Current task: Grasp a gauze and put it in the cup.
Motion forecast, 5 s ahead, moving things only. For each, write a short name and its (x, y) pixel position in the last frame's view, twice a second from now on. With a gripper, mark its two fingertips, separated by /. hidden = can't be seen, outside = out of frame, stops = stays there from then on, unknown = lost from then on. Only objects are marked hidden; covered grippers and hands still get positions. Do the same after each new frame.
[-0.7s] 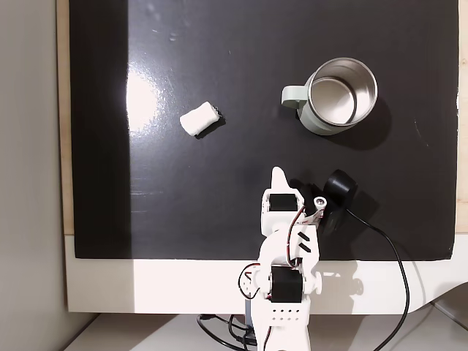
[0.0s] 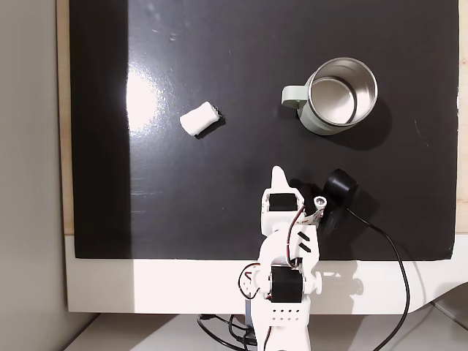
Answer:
white gauze roll: (200, 119) (200, 119) (200, 119) (200, 119) hidden hidden hidden (297, 116) (317, 106) (335, 95) (331, 93)
gripper: (276, 163)/(276, 163) (250, 167)/(254, 166) (234, 148)/(239, 146) (208, 132)/(230, 121) (202, 125)/(225, 114) (201, 127)/(216, 121) (199, 127)/(204, 126) (246, 105)/(252, 104) (336, 96)/(343, 96) (341, 89)/(348, 89) (339, 93)/(378, 94)

